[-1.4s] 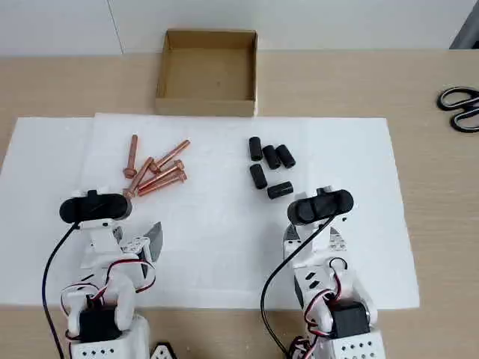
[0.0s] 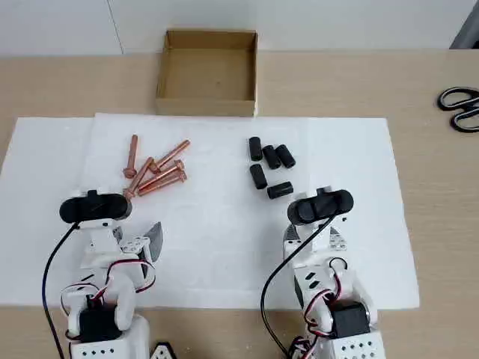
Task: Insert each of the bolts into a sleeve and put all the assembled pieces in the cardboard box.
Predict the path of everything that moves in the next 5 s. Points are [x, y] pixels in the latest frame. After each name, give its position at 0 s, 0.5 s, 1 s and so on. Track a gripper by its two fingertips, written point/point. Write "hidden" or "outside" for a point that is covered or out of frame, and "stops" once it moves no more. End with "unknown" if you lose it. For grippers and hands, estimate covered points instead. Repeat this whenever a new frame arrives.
left gripper: [117, 224]/[159, 222] [117, 224]/[159, 222] [117, 224]/[159, 222] [117, 224]/[159, 222] [113, 222]/[156, 218] [108, 218]/[152, 213] [87, 207]/[135, 199] [71, 192]/[122, 183] [72, 184]/[122, 176] [76, 186]/[125, 180] [77, 187]/[126, 180]
right gripper: [292, 226]/[329, 227] [292, 226]/[329, 227] [292, 226]/[329, 227] [292, 226]/[329, 227] [293, 224]/[333, 226] [295, 223]/[337, 226] [319, 207]/[365, 214] [334, 186]/[381, 194] [322, 172]/[359, 173] [305, 171]/[331, 167] [294, 166]/[317, 161]

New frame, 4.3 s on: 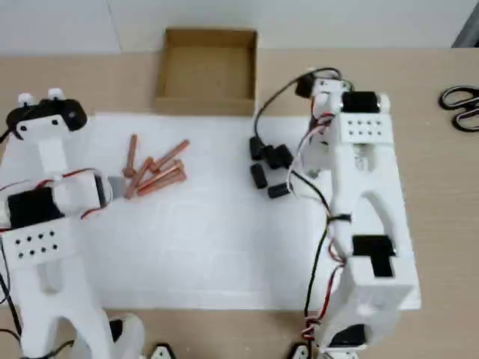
black sleeve: [285, 156] [286, 156] [286, 157] [287, 157] [291, 159] [304, 163] [313, 166] stops
black sleeve: [255, 148] [249, 149] [243, 150] [238, 151] [232, 151] stops
left gripper: [76, 186]/[125, 179] [77, 187]/[126, 180] [77, 187]/[126, 180] [79, 186]/[127, 180] [88, 180]/[132, 181] [120, 172]/[156, 185] [149, 167]/[173, 185] [162, 170]/[175, 188] [166, 173]/[181, 192] [165, 175]/[182, 196] [163, 177]/[178, 197]
right gripper: [310, 174]/[337, 169] [298, 168]/[323, 163] [287, 162]/[308, 157] [278, 158]/[298, 153] [282, 159]/[299, 155] [295, 163]/[313, 159] [304, 165]/[321, 162] stops

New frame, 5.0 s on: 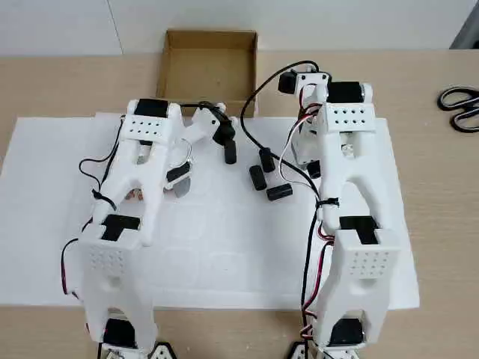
black sleeve: [313, 167] [313, 167] [320, 171] [327, 177] [332, 183] [298, 204] [278, 209] [277, 213] [276, 215] [274, 218] [274, 196]
copper bolt: [159, 185] [160, 191] [156, 180] [151, 166] [146, 153] [151, 151] [235, 140] [268, 171] [269, 184] [271, 196] [271, 180]
left gripper: [162, 177]/[178, 197] [162, 182]/[174, 200] [156, 174]/[167, 187] [149, 165]/[160, 171] [143, 156]/[153, 156] [144, 154]/[160, 152] [225, 133]/[241, 129] [256, 157]/[272, 155] [259, 173]/[275, 172] [262, 189]/[278, 188] [223, 185]/[248, 185]
right gripper: [304, 166]/[321, 162] [304, 166]/[321, 162] [311, 172]/[328, 168] [319, 179]/[337, 174] [324, 187]/[343, 181] [287, 203]/[308, 202] [267, 210]/[288, 207] [267, 213]/[287, 209] [266, 216]/[286, 211] [265, 218]/[285, 214] [265, 196]/[284, 192]

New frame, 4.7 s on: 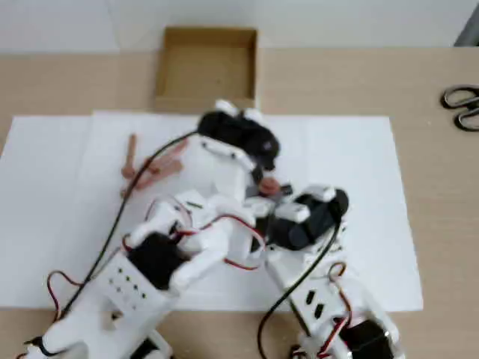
black sleeve: [274, 218] [274, 184] [274, 151] [263, 90] [246, 80] [231, 72] hidden hidden hidden hidden hidden
copper bolt: [271, 200] [271, 170] [272, 139] [261, 79] hidden hidden hidden hidden hidden hidden hidden
left gripper: [263, 194]/[278, 194] [202, 180]/[232, 180] [141, 166]/[186, 167] [87, 160]/[143, 159] [73, 173]/[129, 168] [61, 184]/[117, 175] [61, 184]/[117, 175] [62, 185]/[118, 177] [67, 192]/[122, 184] [72, 198]/[125, 191] [75, 202]/[127, 196]
right gripper: [265, 219]/[284, 215] [265, 185]/[284, 181] [264, 151]/[284, 147] [254, 91]/[272, 87] [237, 78]/[254, 76] [224, 65]/[242, 63] [224, 60]/[255, 53] [223, 89]/[255, 83] [221, 113]/[251, 106] [219, 137]/[248, 128] [221, 153]/[241, 146]

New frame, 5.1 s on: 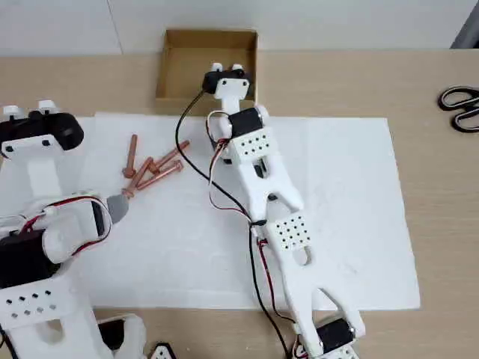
black sleeve: [228, 153] hidden hidden hidden hidden hidden hidden hidden hidden [299, 164] [296, 172]
copper bolt: [162, 175] [162, 175] [162, 175] [162, 175] [162, 175] [162, 175] [162, 175] [168, 178] [172, 158] [169, 143] [163, 139]
left gripper: [75, 202]/[127, 196] [76, 203]/[127, 197] [88, 174]/[130, 180] [123, 163]/[157, 179] [150, 158]/[178, 179] [157, 159]/[181, 179] [160, 163]/[181, 182] [170, 166]/[181, 179] [175, 146]/[184, 156] [168, 136]/[180, 142] [156, 135]/[172, 133]
right gripper: [222, 154]/[239, 148] [221, 122]/[239, 117] [223, 80]/[242, 74] [267, 91]/[286, 86] [290, 101]/[309, 97] [294, 104]/[313, 100] [294, 104]/[314, 100] [294, 104]/[314, 100] [293, 105]/[313, 101] [289, 144]/[311, 137] [283, 174]/[305, 168]

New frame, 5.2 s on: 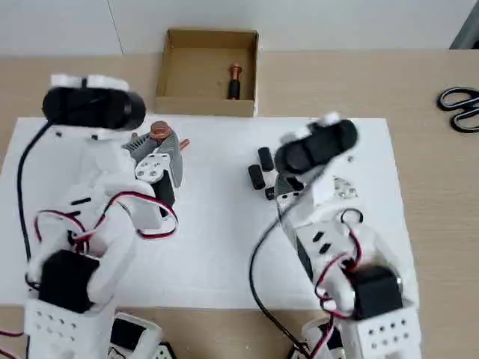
black sleeve: [293, 178] [283, 187] [254, 206] [254, 206] [251, 208] [253, 212] [253, 214] [252, 217] [261, 198] [272, 173] [281, 153]
copper bolt: [161, 139] [187, 141] [225, 154] [237, 160] [238, 166] [242, 179] [245, 190] [247, 201] [257, 185] [269, 163] [278, 145]
left gripper: [151, 134]/[169, 129] [177, 130]/[194, 125] [214, 141]/[231, 139] [222, 144]/[239, 140] [224, 148]/[240, 145] [230, 162]/[245, 161] [233, 176]/[249, 175] [236, 189]/[252, 189] [193, 182]/[219, 182] [138, 171]/[177, 169] [94, 162]/[143, 159]
right gripper: [281, 177]/[302, 173] [272, 188]/[292, 185] [244, 209]/[264, 203] [243, 209]/[263, 203] [242, 211]/[261, 205] [243, 215]/[263, 209] [243, 217]/[262, 211] [243, 219]/[262, 213] [251, 200]/[271, 194] [261, 175]/[282, 169] [269, 156]/[290, 150]

